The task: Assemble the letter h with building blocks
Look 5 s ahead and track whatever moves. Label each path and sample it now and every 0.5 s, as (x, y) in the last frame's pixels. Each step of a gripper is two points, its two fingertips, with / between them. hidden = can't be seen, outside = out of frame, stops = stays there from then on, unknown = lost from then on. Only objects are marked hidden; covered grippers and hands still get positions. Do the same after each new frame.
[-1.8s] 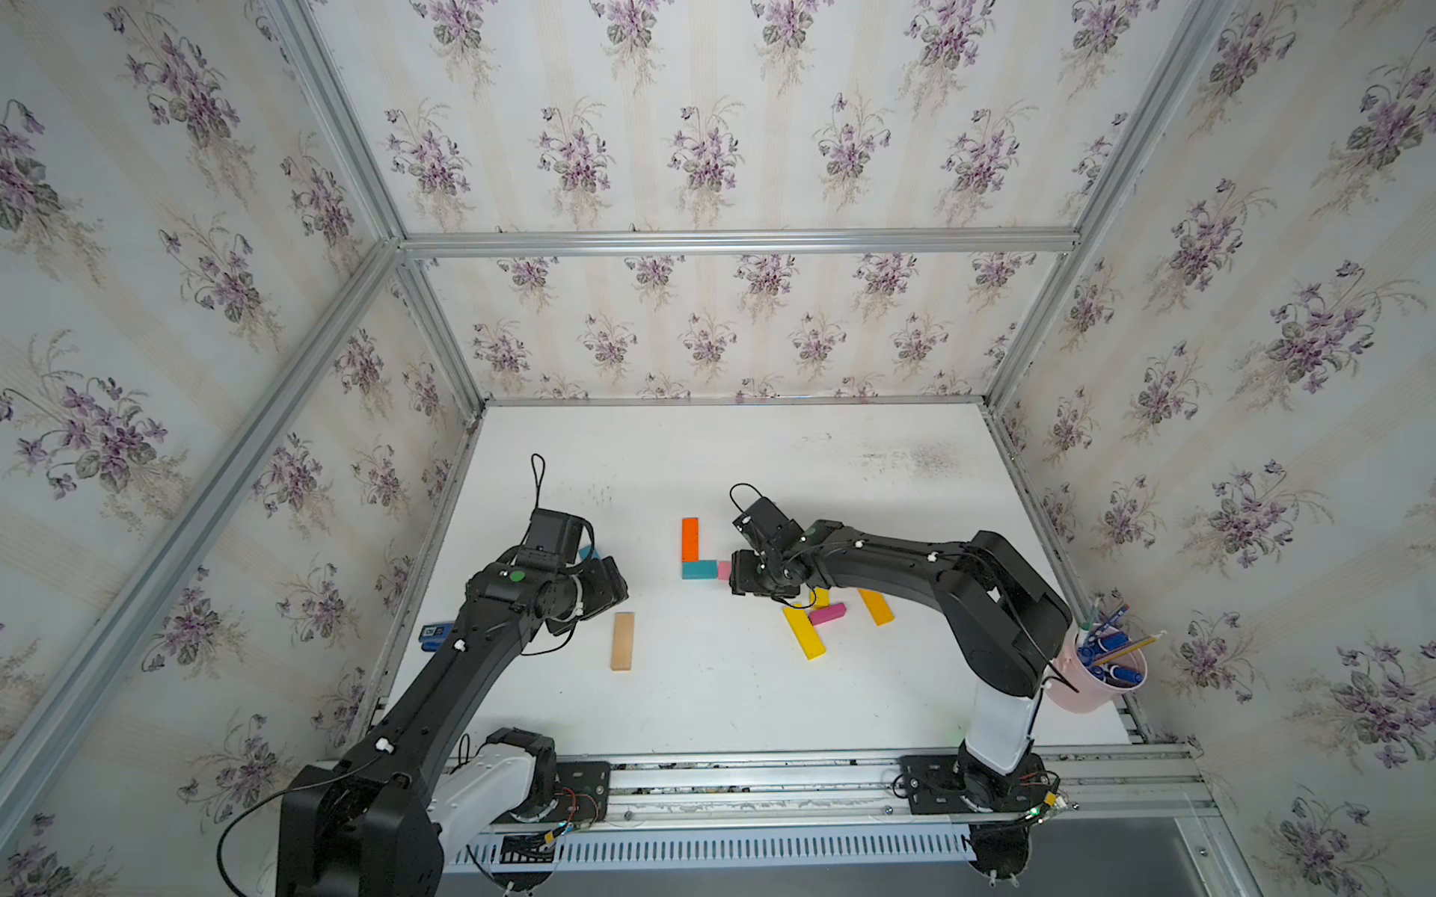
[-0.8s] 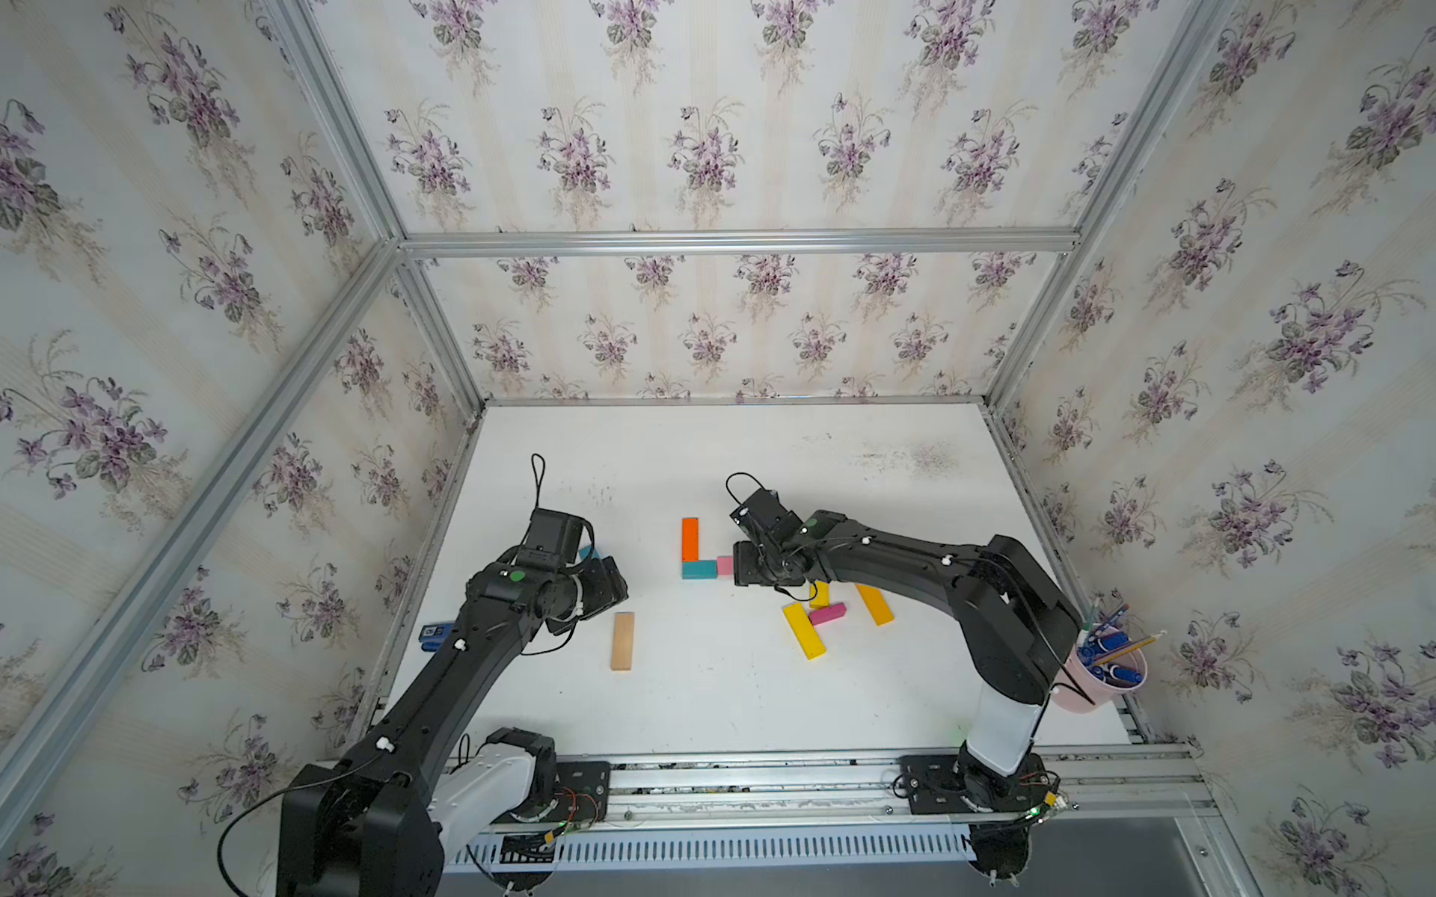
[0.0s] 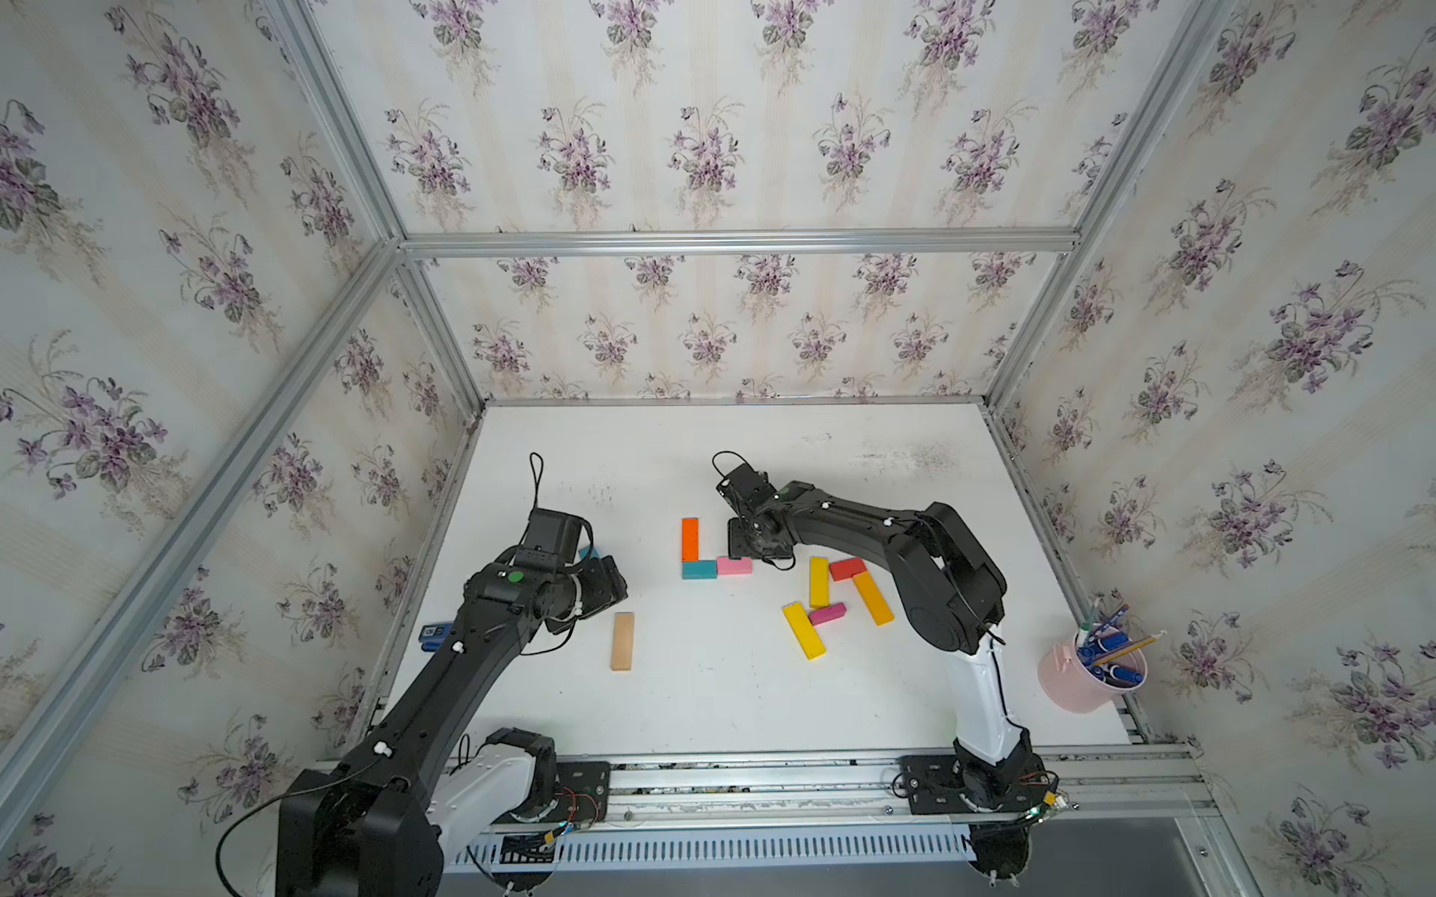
right gripper: (731, 556)/(731, 531) (731, 558)/(731, 533) (730, 560)/(730, 536) (730, 563)/(732, 539) (731, 566)/(735, 543) (731, 573)/(734, 549) (730, 581)/(732, 556) (729, 590)/(729, 563) (726, 576)/(730, 552) (722, 563)/(731, 540) (721, 562)/(730, 540)

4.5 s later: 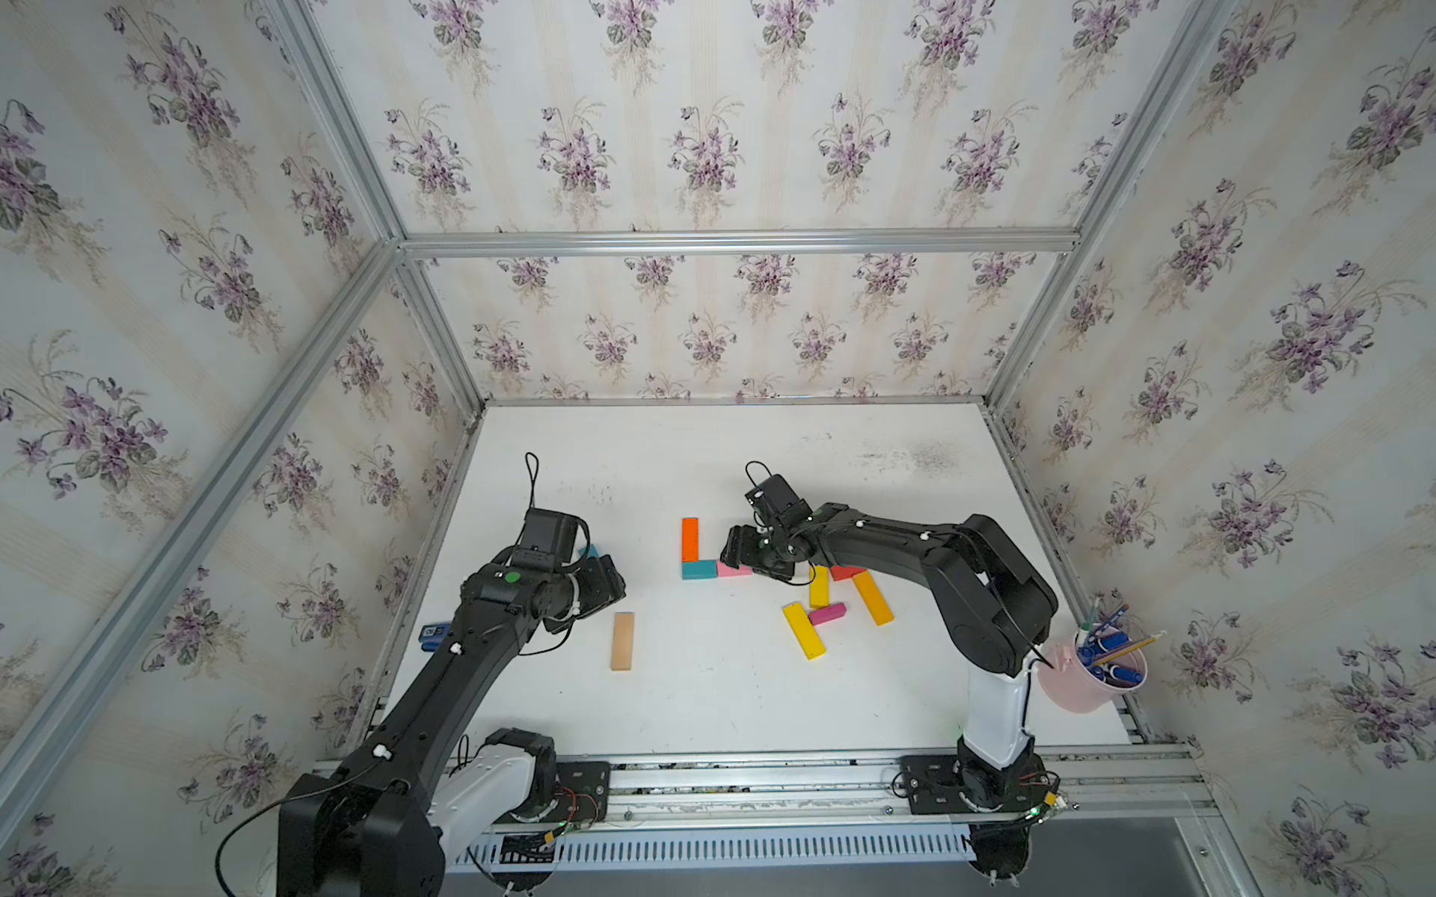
long teal block: (592, 570) (592, 570) (592, 570) (592, 570) (592, 570) hidden (595, 574) hidden hidden (683, 651) (688, 650)
left gripper: (624, 594)/(613, 570) (624, 594)/(613, 570) (624, 594)/(613, 570) (625, 594)/(613, 570) (628, 588)/(615, 567) (618, 580)/(597, 574) (607, 579)/(583, 585) (642, 595)/(619, 598) (678, 626)/(654, 626) (697, 651)/(672, 649) (701, 644)/(677, 642)
right gripper: (722, 563)/(731, 540) (721, 562)/(730, 540) (719, 561)/(728, 539) (720, 557)/(728, 535) (725, 563)/(729, 539) (743, 592)/(743, 565) (759, 597)/(759, 570) (778, 575)/(775, 549) (793, 569)/(788, 544) (797, 578)/(793, 553) (800, 584)/(795, 558)

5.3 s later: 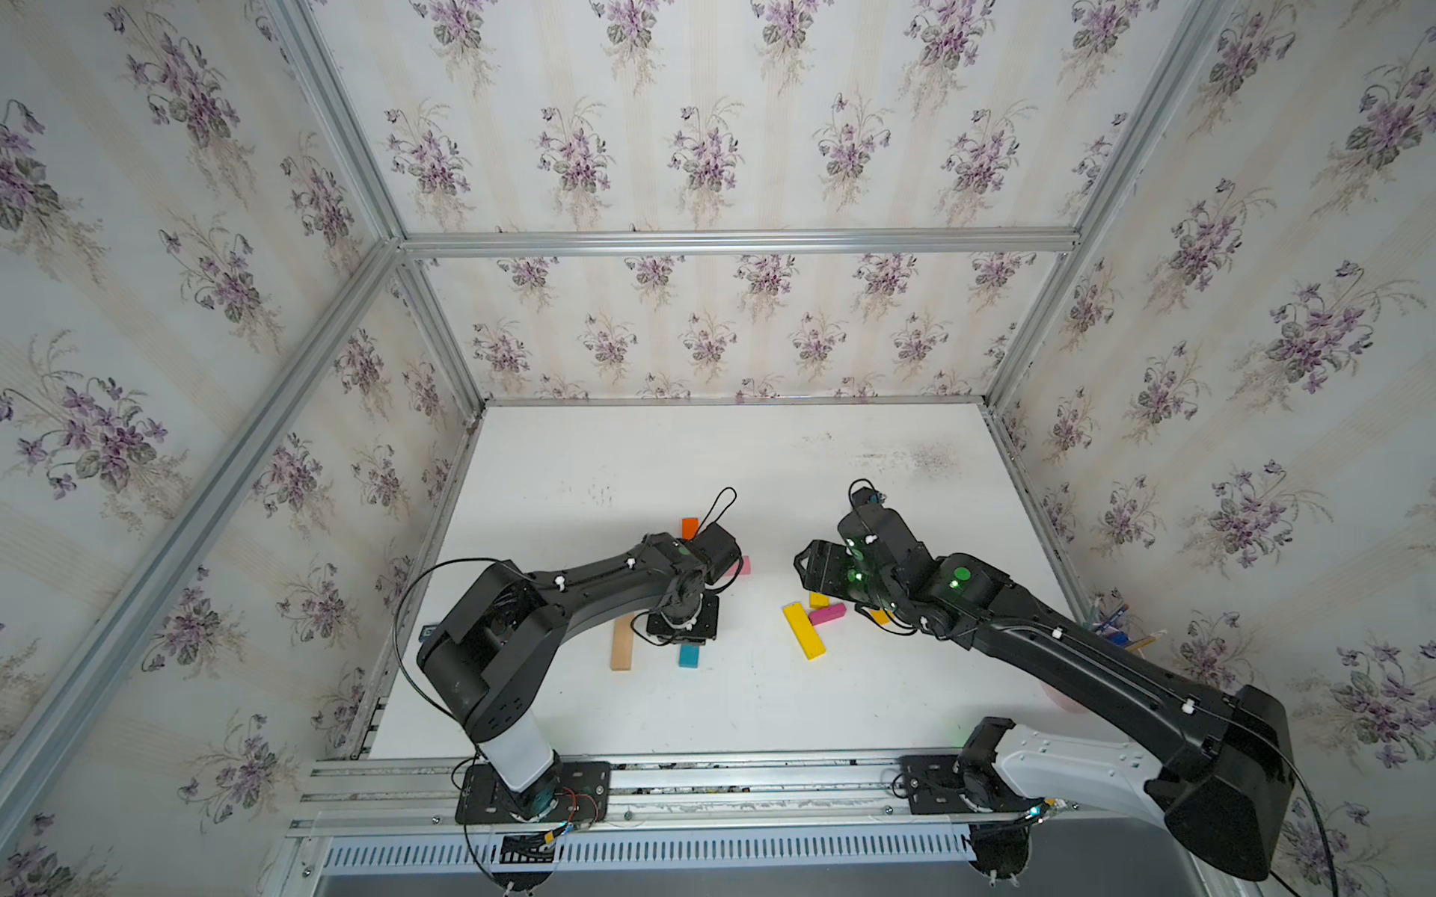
left gripper: (702, 639)/(680, 637) (691, 637)/(666, 637) (690, 646)/(665, 645) (694, 642)/(671, 641) (700, 627)/(676, 627) (702, 620)/(678, 620) (702, 619)/(678, 619) (707, 612)/(673, 612) (695, 595)/(654, 593) (611, 585)/(593, 564) (602, 587)/(588, 562)
right gripper: (801, 585)/(797, 558) (799, 583)/(794, 556) (800, 581)/(796, 556) (803, 582)/(798, 556) (806, 585)/(802, 558) (808, 585)/(803, 558) (809, 585)/(805, 558) (808, 585)/(804, 558) (784, 591)/(780, 564) (688, 622)/(687, 595) (670, 628)/(670, 601)

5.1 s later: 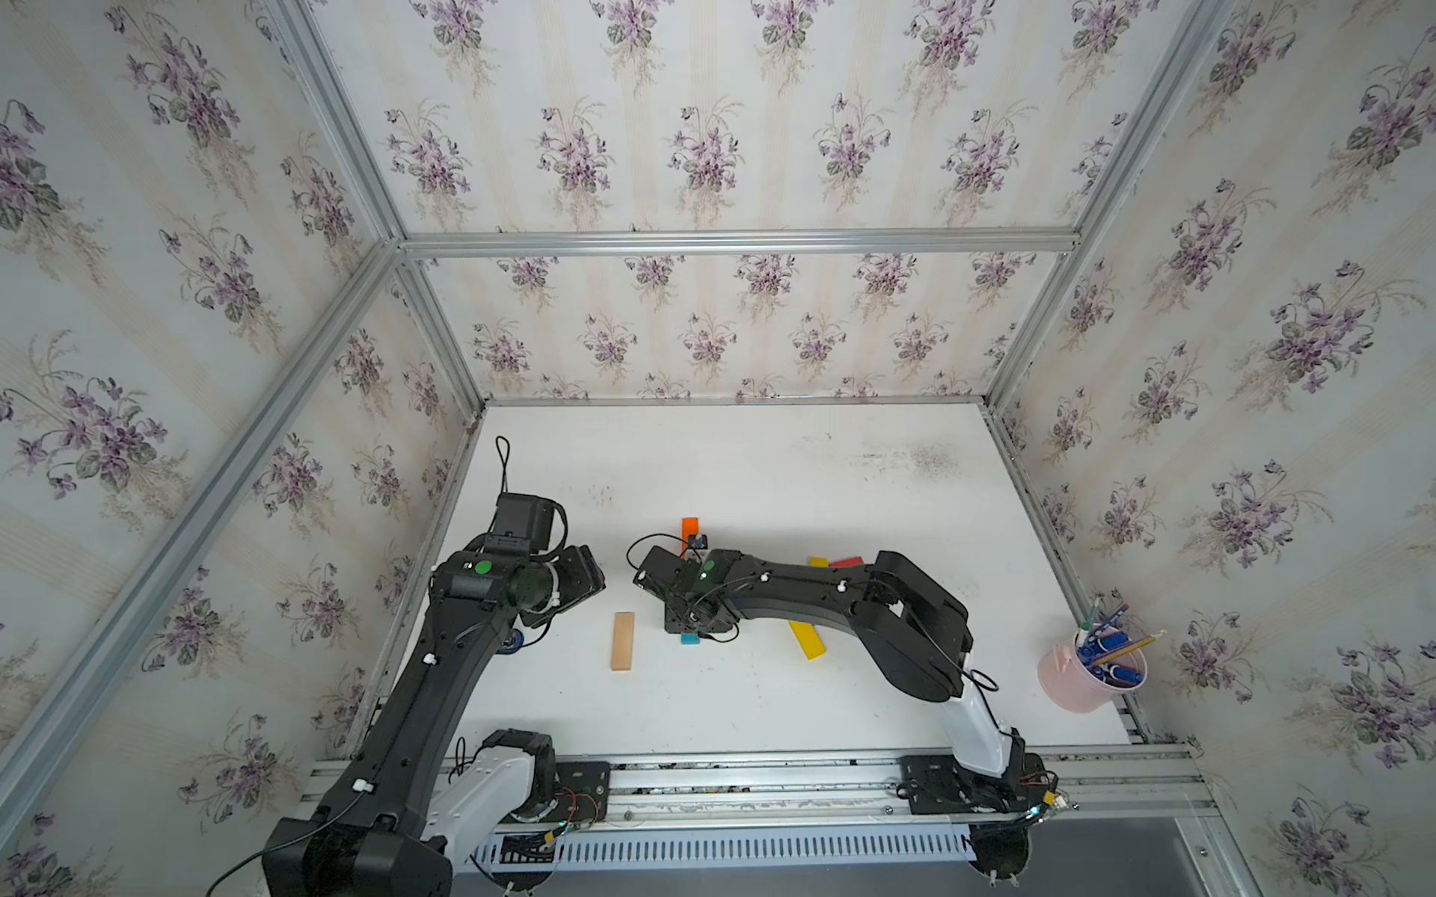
left gripper: (604, 588)/(590, 563) (606, 588)/(592, 563) (606, 588)/(592, 563) (607, 588)/(593, 564) (607, 588)/(594, 565) (608, 588)/(595, 565) (608, 588)/(595, 565) (609, 588)/(596, 565) (612, 588)/(599, 563) (615, 588)/(602, 564) (632, 620)/(605, 614)
right gripper: (671, 628)/(671, 601) (671, 621)/(671, 594) (669, 614)/(671, 590) (668, 610)/(671, 586) (667, 606)/(671, 583) (669, 605)/(673, 582) (674, 611)/(677, 587) (673, 612)/(675, 587) (671, 610)/(673, 586) (671, 615)/(673, 589) (702, 589)/(701, 562)

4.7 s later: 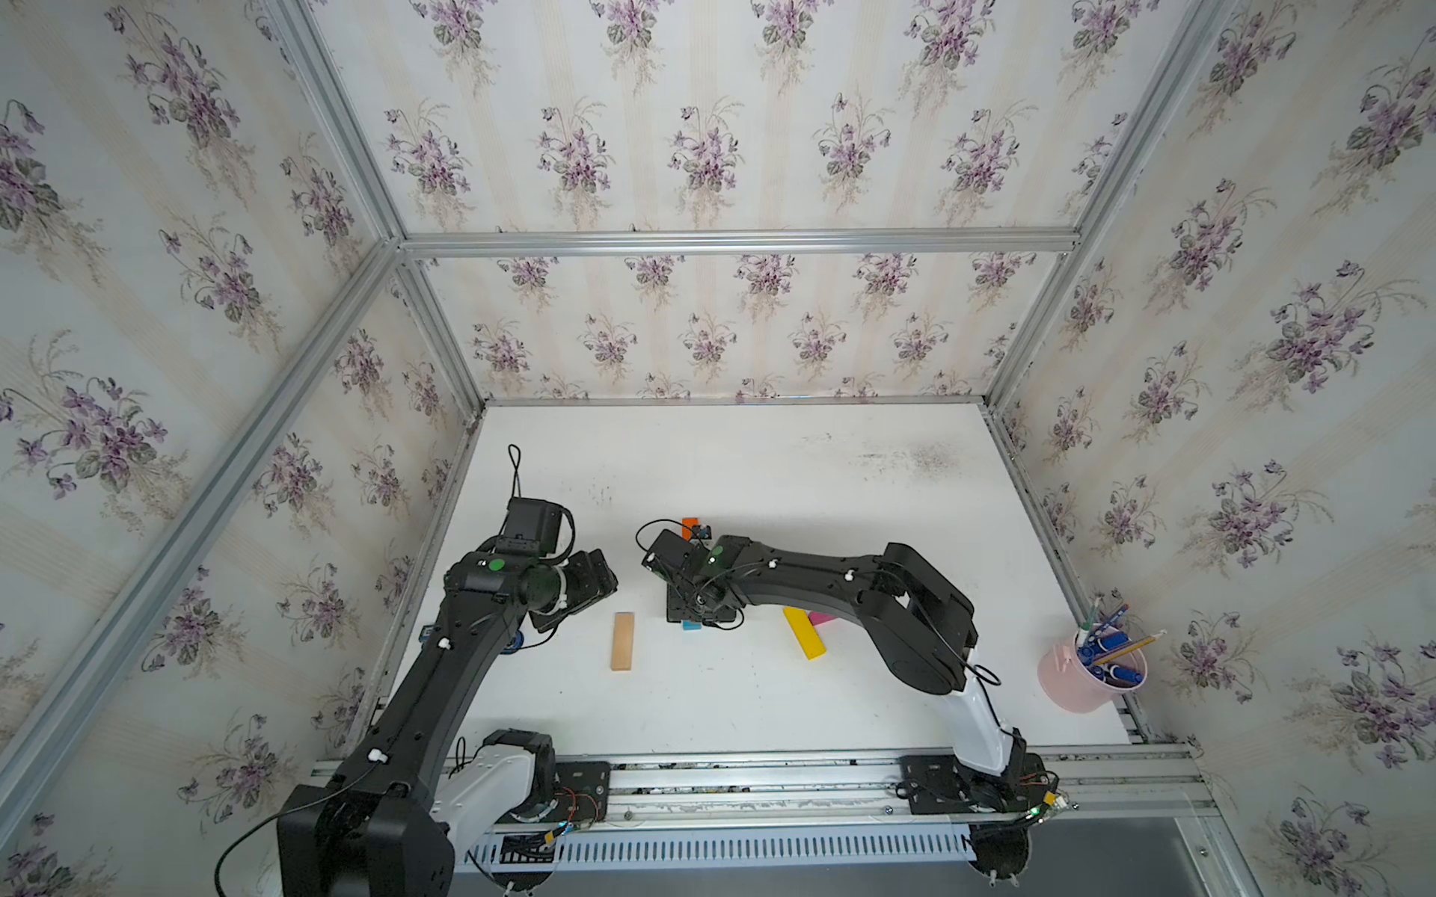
tan wooden block: (622, 641) (622, 641) (619, 641) (619, 635) (718, 626) (754, 630) (754, 628) (750, 617) (746, 605) stops
left gripper: (617, 588)/(604, 565) (642, 641)/(606, 646) (633, 644)/(606, 648) (633, 635)/(606, 639) (731, 628)/(705, 628) (767, 632)/(740, 632) (698, 588)/(666, 592) (670, 589)/(647, 582) (642, 591)/(627, 571) stops
right gripper: (671, 619)/(673, 592) (722, 570)/(720, 543) (794, 585)/(792, 556) (835, 572)/(830, 545) (871, 585)/(866, 556) (864, 605)/(862, 579) (790, 635)/(790, 608) (763, 624)/(763, 597) (736, 614)/(736, 587) (727, 614)/(727, 587) (732, 572)/(733, 548)

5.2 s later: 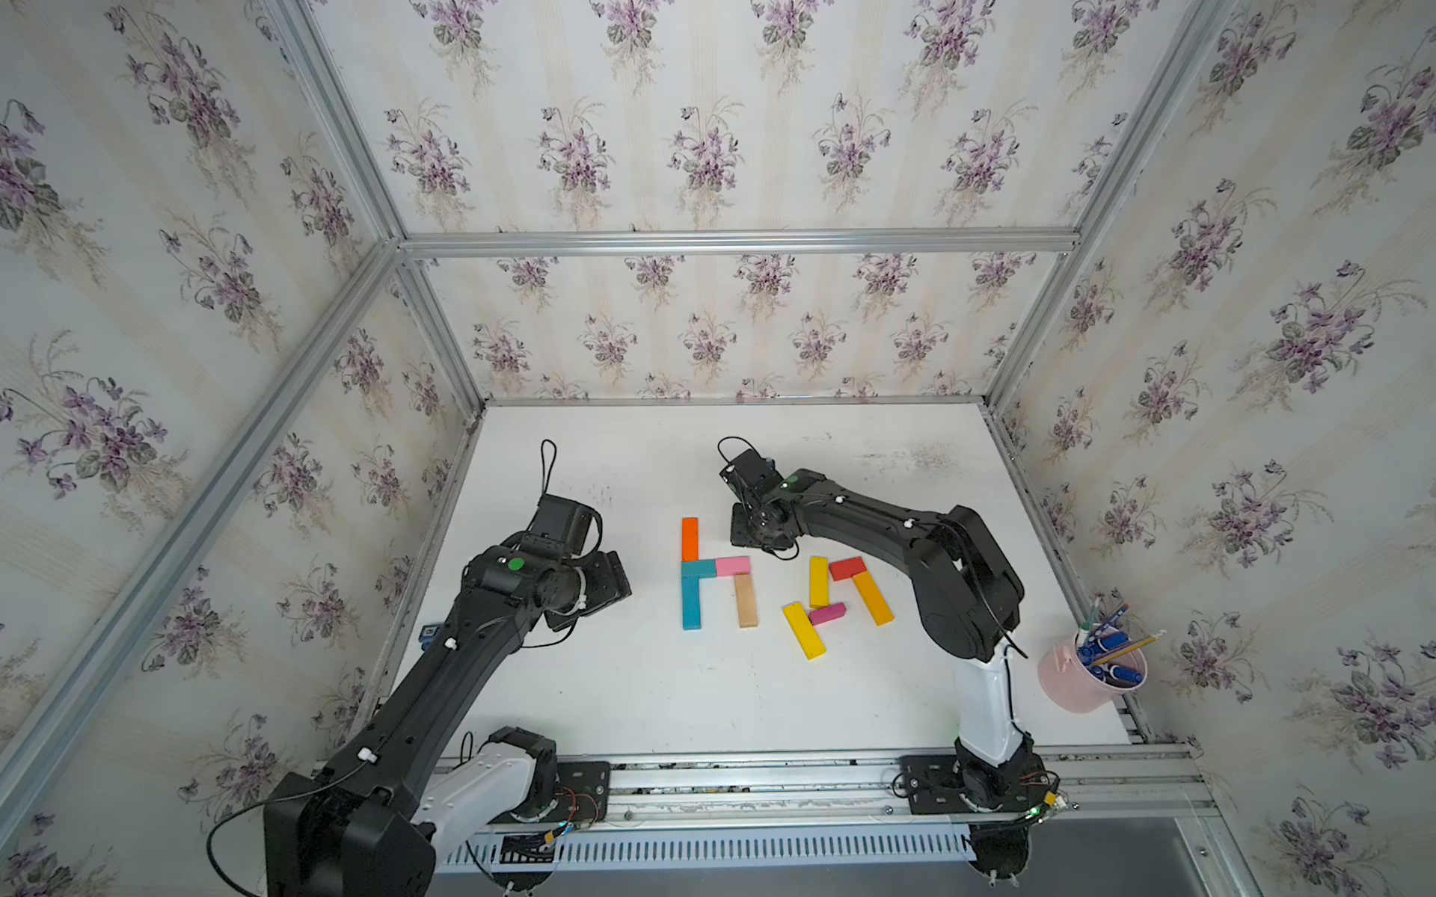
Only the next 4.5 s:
right gripper: (734, 543)/(736, 520) (736, 552)/(738, 527) (736, 554)/(736, 529) (734, 556)/(736, 531) (734, 556)/(736, 531) (734, 561)/(734, 536) (729, 584)/(729, 558) (723, 608)/(723, 581) stops

